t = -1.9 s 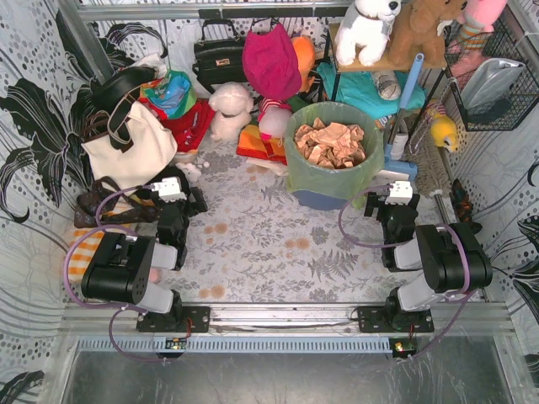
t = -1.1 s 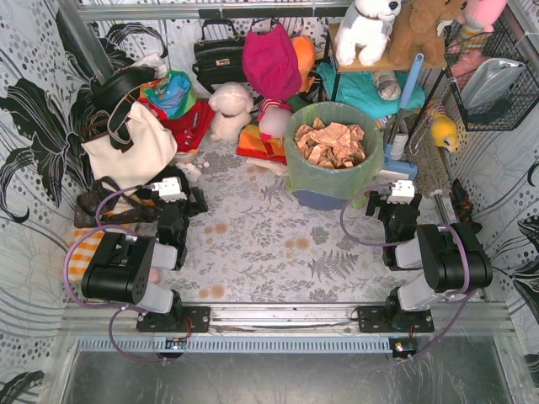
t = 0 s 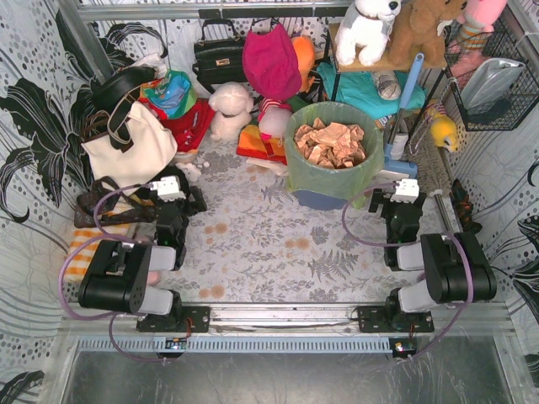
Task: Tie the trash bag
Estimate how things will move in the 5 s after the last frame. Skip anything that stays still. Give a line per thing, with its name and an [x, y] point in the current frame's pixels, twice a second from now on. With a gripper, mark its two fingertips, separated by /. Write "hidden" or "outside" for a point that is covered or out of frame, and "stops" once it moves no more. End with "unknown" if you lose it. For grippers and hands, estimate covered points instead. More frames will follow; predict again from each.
green trash bag with crumpled paper: [333, 151] [333, 151] [333, 151] [333, 151] [333, 151] [333, 151] [333, 151] [332, 152] [332, 152] [309, 169] [284, 207]
blue trash bin: [331, 156] [331, 156] [331, 156] [331, 156] [331, 156] [331, 156] [331, 156] [330, 157] [330, 157] [308, 173] [282, 210]
robot's left gripper: [170, 190]/[197, 186] [155, 167]/[182, 156] [170, 144]/[197, 129] [258, 118]/[287, 113] [282, 123]/[304, 123] [282, 127]/[296, 128] [281, 130]/[289, 130] [282, 130]/[285, 130] [284, 131]/[287, 131] [264, 148]/[267, 148] [233, 201]/[236, 201]
robot's right gripper: [379, 190]/[408, 192] [391, 174]/[422, 181] [406, 150]/[438, 162] [396, 148]/[423, 159] [388, 147]/[402, 154] [383, 134]/[392, 139] [374, 136]/[380, 140] [373, 137]/[376, 139] [375, 140]/[375, 140] [354, 156]/[354, 156] [325, 199]/[325, 199]

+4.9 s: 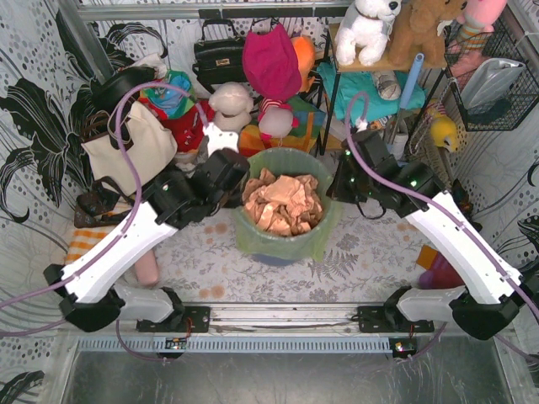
green trash bag with crumpled paper: [286, 205] [274, 224] [273, 229] [279, 230] [281, 231] stops
blue trash bin: [284, 207] [272, 226] [272, 232] [278, 233] [280, 234] stops
robot's left gripper: [237, 192]/[240, 193] [218, 229]/[222, 229] [218, 231]/[235, 232] [208, 196]/[234, 195] [199, 194]/[223, 189] [205, 248]/[224, 239] [223, 263]/[238, 255] [231, 271]/[241, 265] [232, 265]/[242, 259] [240, 258]/[241, 257] [227, 254]/[227, 254]
robot's right gripper: [328, 192]/[328, 192] [312, 217]/[312, 217] [305, 214]/[316, 215] [325, 180]/[347, 184] [350, 174]/[372, 179] [352, 230]/[372, 236] [340, 242]/[358, 249] [334, 246]/[350, 252] [330, 251]/[341, 256] [325, 253]/[333, 257] [323, 253]/[330, 257]

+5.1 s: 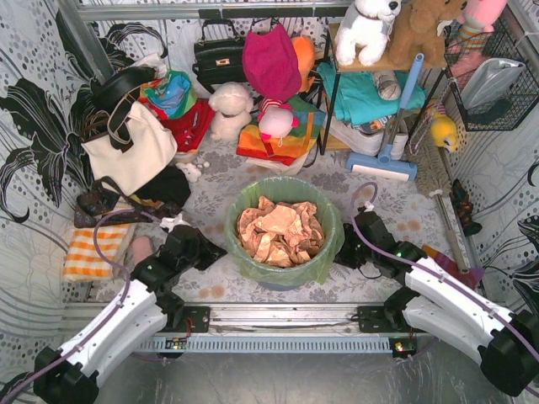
robot's left gripper: [225, 252]/[225, 252] [235, 261]/[241, 257] [241, 262]/[247, 257] [243, 256]/[243, 256] [241, 256]/[241, 256] [233, 248]/[233, 248] [220, 239]/[220, 239] [219, 255]/[225, 251] [230, 261]/[241, 254] [238, 263]/[250, 255] [244, 264]/[250, 260]
robot's right gripper: [323, 253]/[330, 257] [323, 255]/[330, 258] [323, 255]/[330, 258] [321, 255]/[330, 260] [318, 267]/[325, 271] [325, 264]/[325, 264] [333, 256]/[333, 256] stops

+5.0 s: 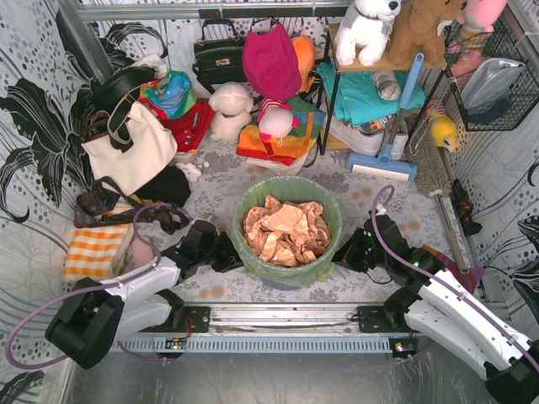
green trash bag with crumpled paper: [286, 231] [287, 231] [287, 230] [287, 229] [287, 228] [288, 228] [290, 230] [291, 233] [289, 232] [278, 220] [277, 216]
robot's left gripper: [244, 264]/[249, 261] [242, 255]/[242, 255] [230, 240]/[230, 240] [216, 226]/[216, 226] [212, 223]/[215, 221] [227, 247]/[241, 240] [239, 250]/[240, 250] [236, 247]/[237, 246] [238, 231]/[239, 231] [238, 207]/[238, 207] [252, 197]/[252, 197]
robot's right gripper: [330, 258]/[330, 258] [332, 256]/[332, 256] [339, 248]/[339, 248] [344, 236]/[344, 236] [343, 226]/[343, 226] [342, 227]/[342, 227] [349, 237]/[349, 237] [358, 259]/[358, 259] [352, 235]/[352, 235] [331, 201]/[331, 201] [314, 197]/[314, 197]

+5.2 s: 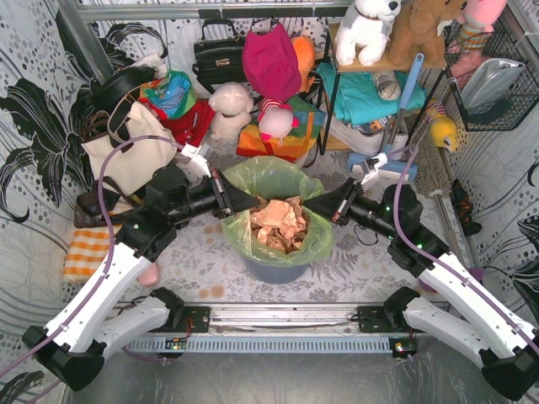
green trash bag with crumpled paper: [276, 215] [270, 202] [271, 202] [280, 218] [281, 218] [282, 220] [284, 222] [284, 224] [283, 223] [282, 223] [275, 224]
blue trash bin: [276, 227] [270, 214] [275, 215] [285, 235] [281, 231] [280, 232] [280, 233] [280, 235] [280, 235] [280, 235] [277, 238]
robot's left gripper: [261, 201]/[261, 201] [272, 186]/[272, 186] [268, 186]/[268, 186] [266, 199]/[266, 199] [264, 196]/[264, 196] [255, 212]/[255, 212] [250, 223]/[250, 223] [249, 222]/[250, 222] [249, 222]/[249, 222] [248, 223]/[248, 223] [245, 223]/[245, 223]
robot's right gripper: [304, 202]/[304, 202] [291, 192]/[291, 192] [299, 188]/[299, 188] [311, 198]/[311, 198] [312, 203]/[312, 203] [326, 217]/[326, 217] [345, 235]/[350, 239] [338, 259]/[345, 266] [331, 267]/[332, 268] [330, 263]/[330, 263] [311, 231]/[311, 231]

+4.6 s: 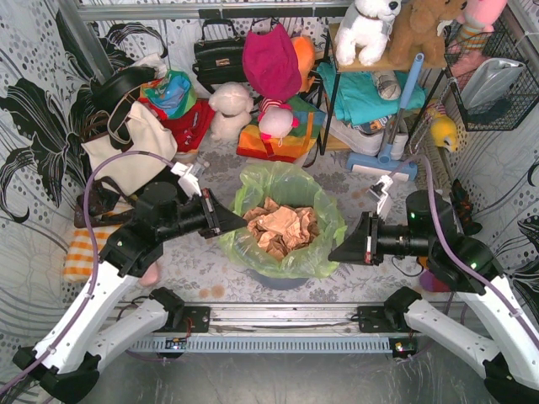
green trash bag with crumpled paper: [282, 223] [273, 225] stops
robot's left gripper: [248, 223]/[248, 223] [245, 226]/[245, 226] [259, 199]/[259, 199] [263, 177]/[263, 177] [263, 177]/[263, 177] [250, 188]/[250, 188] [244, 177]/[244, 177] [260, 163]/[260, 163] [246, 157]/[246, 157] [258, 174]/[258, 174] [240, 204]/[241, 210]
robot's right gripper: [328, 257]/[328, 257] [306, 227]/[306, 227] [302, 218]/[302, 218] [309, 210]/[316, 213] [323, 201]/[334, 207] [327, 207]/[329, 208] [337, 205]/[337, 205] [336, 204]/[336, 204] [304, 164]/[304, 164] [307, 170]/[307, 170] [308, 204]/[309, 199]

